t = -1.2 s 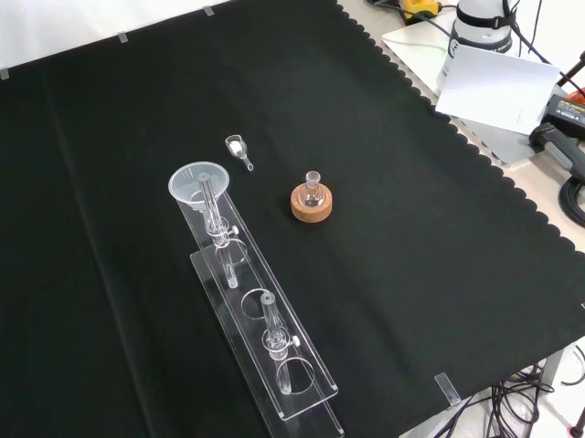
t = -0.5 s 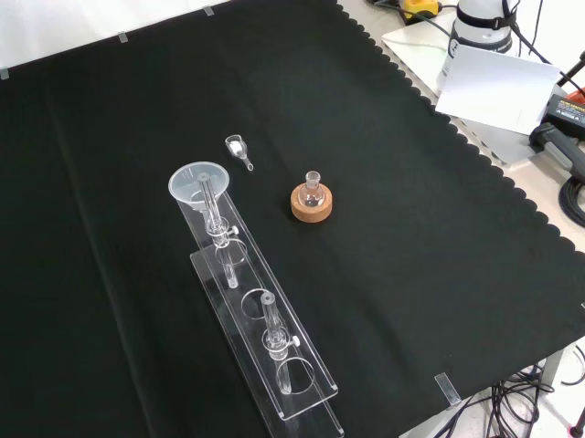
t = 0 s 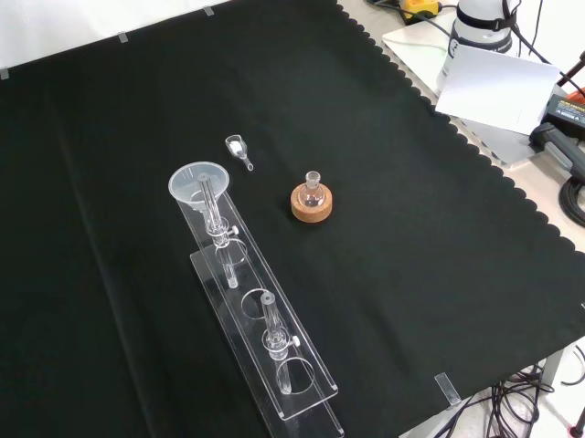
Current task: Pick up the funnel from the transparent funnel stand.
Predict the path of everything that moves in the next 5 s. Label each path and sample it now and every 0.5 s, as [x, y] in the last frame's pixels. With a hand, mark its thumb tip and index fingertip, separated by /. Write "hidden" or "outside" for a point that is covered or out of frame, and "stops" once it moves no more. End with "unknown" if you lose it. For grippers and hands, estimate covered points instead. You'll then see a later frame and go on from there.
five-fingered robot hand: outside outside [331, 28]/[221, 0] [313, 70]/[201, 43] [294, 111]/[181, 85] [278, 141]/[167, 124] [263, 168]/[154, 160] [258, 181]/[151, 179] [256, 191]/[151, 193] [250, 190]/[149, 198] [249, 192]/[150, 201]

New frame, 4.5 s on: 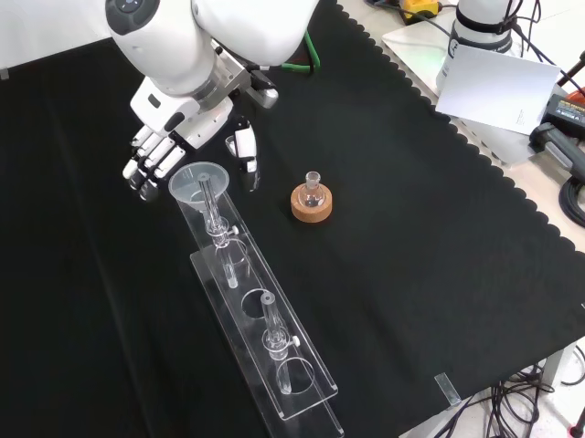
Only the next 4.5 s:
translucent plastic funnel: [199, 189] [199, 189] [199, 189] [199, 189] [197, 186] [194, 182] [195, 174] [196, 150] [196, 133] [188, 112]
five-fingered robot hand: [250, 190]/[149, 198] [249, 192]/[150, 201] [247, 194]/[150, 204] [244, 195]/[152, 206] [235, 192]/[153, 200] [229, 188]/[152, 194] [230, 182]/[152, 186] [232, 162]/[150, 161] [230, 145]/[149, 144] [224, 126]/[139, 122]

